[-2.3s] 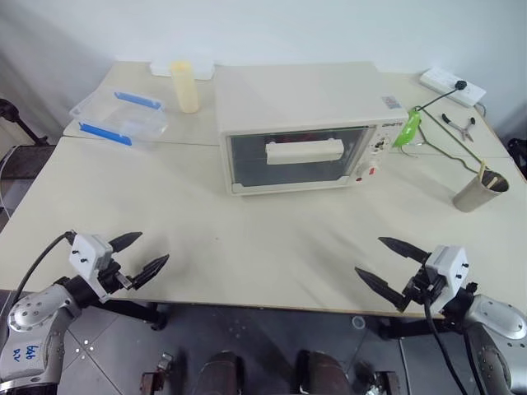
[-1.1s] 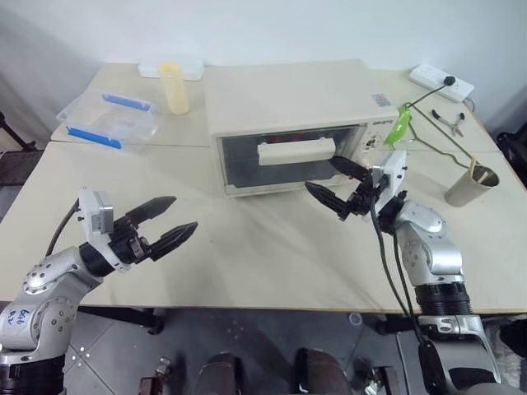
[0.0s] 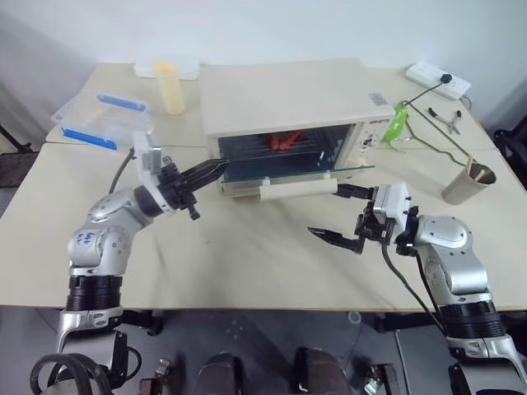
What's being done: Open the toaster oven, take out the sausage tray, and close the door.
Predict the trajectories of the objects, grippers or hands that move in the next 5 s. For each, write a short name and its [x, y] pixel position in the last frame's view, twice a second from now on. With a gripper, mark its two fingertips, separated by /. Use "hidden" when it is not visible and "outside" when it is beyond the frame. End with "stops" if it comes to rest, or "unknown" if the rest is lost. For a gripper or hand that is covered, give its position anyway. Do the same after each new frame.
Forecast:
glass oven door with white handle: [291, 177] [295, 192] [293, 205] [292, 218] [286, 220] [283, 220] [279, 221] [272, 224] [276, 224] stops
metal baking tray: [279, 142] [284, 142] [282, 142] [281, 142] [275, 142] [273, 142] [271, 142] [268, 145] [275, 146] [280, 149] [279, 150]
red sausage: [291, 138] [296, 138] [295, 138] [293, 138] [288, 138] [286, 139] [284, 139] [285, 143] [292, 145] [298, 146] [298, 147]
left gripper: [228, 160]/[226, 165] [231, 175]/[235, 185] [224, 193]/[234, 208] [217, 211]/[233, 230] [202, 194]/[225, 216] [207, 182]/[230, 205] [212, 170]/[236, 193] [212, 163]/[234, 187] [201, 159]/[221, 182] [206, 154]/[225, 177] [213, 151]/[231, 175]
right gripper: [329, 188]/[308, 228] [325, 180]/[302, 218] [315, 165]/[294, 202] [305, 149]/[286, 186] [295, 141]/[285, 170] [289, 145]/[284, 163] [283, 149]/[284, 156] [281, 155]/[282, 159] [288, 158]/[290, 162] [289, 160]/[290, 164] [295, 156]/[294, 173]

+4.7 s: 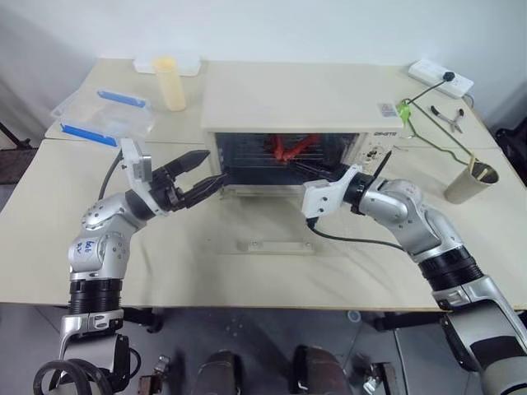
metal baking tray: [282, 150] [278, 150] [277, 149] [277, 151] [279, 164] [283, 180] [283, 189] [274, 195] [267, 210] [262, 226] [261, 227]
red sausage: [278, 145] [274, 145] [273, 144] [274, 146] [275, 160] [274, 178] [253, 199] [225, 223] [222, 234] [220, 252] [218, 258]
red sausage: [301, 147] [296, 147] [296, 147] [297, 149] [301, 166] [307, 184] [310, 193] [307, 201] [300, 213] [295, 225] [294, 225]
left gripper: [210, 151]/[229, 174] [215, 151]/[232, 175] [217, 151]/[233, 175] [218, 149]/[234, 173] [219, 147]/[237, 169] [218, 152]/[234, 172] [207, 173]/[220, 186] [214, 189]/[214, 196] [216, 189]/[213, 193] [219, 202]/[215, 207] [218, 210]/[215, 215]
right gripper: [289, 161]/[290, 165] [299, 153]/[297, 178] [297, 155]/[297, 165] [295, 165]/[296, 169] [298, 184]/[299, 188] [304, 205]/[305, 210] [307, 216]/[308, 221] [299, 220]/[301, 225] [295, 232]/[298, 238] [292, 244]/[295, 250] [291, 243]/[293, 251]

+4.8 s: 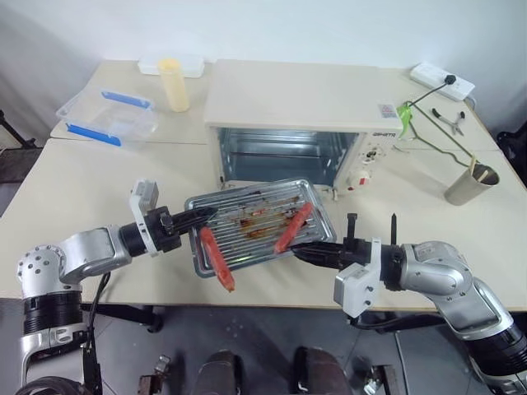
glass oven door with white handle: [278, 220] [277, 220] [275, 220] [275, 220] [275, 220] [278, 205] [285, 180] [289, 159] [290, 159] stops
metal baking tray: [259, 226] [263, 227] [236, 236] [178, 261] [130, 251] [118, 234] [133, 237] [156, 253] [199, 256] [236, 253] [264, 250]
red sausage: [217, 259] [221, 257] [205, 263] [169, 281] [134, 269] [121, 249] [132, 250] [153, 262] [191, 258] [220, 257] [245, 252]
red sausage: [294, 227] [293, 222] [268, 227] [198, 239] [133, 230] [116, 216] [132, 218] [156, 230] [202, 229] [244, 241] [279, 251]
left gripper: [217, 209]/[214, 214] [218, 212]/[216, 217] [194, 225]/[191, 230] [134, 262]/[135, 267] [89, 269]/[94, 274] [82, 261]/[87, 265] [97, 259]/[101, 264] [116, 261]/[119, 266] [154, 249]/[155, 254] [192, 236]/[190, 242] [225, 228]/[223, 233]
right gripper: [290, 246]/[294, 253] [293, 238]/[292, 249] [323, 199]/[311, 247] [349, 219]/[345, 236] [350, 236]/[350, 240] [338, 220]/[338, 224] [336, 201]/[334, 212] [340, 201]/[333, 231] [363, 216]/[352, 252] [381, 228]/[366, 269] [392, 240]/[374, 281]

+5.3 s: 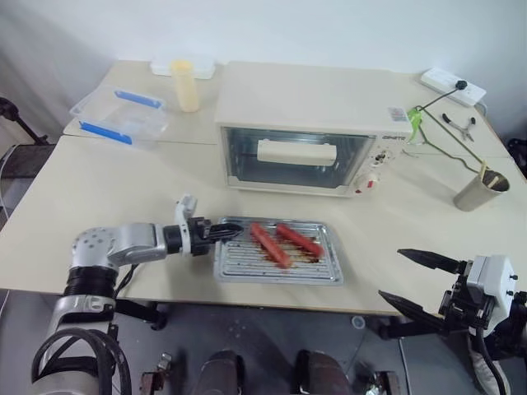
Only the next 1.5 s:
white toaster oven: [310, 128] [308, 129] [302, 128] [300, 127]
metal baking tray: [278, 251] [288, 248] stops
red sausage: [270, 244] [300, 235] stops
red sausage: [299, 239] [315, 231] stops
left gripper: [244, 228]/[240, 232] [262, 216]/[258, 221] [205, 212]/[212, 231] [149, 211]/[167, 242]
right gripper: [398, 251]/[379, 290] [395, 250]/[376, 290] [390, 246]/[375, 288] [387, 244]/[377, 288]

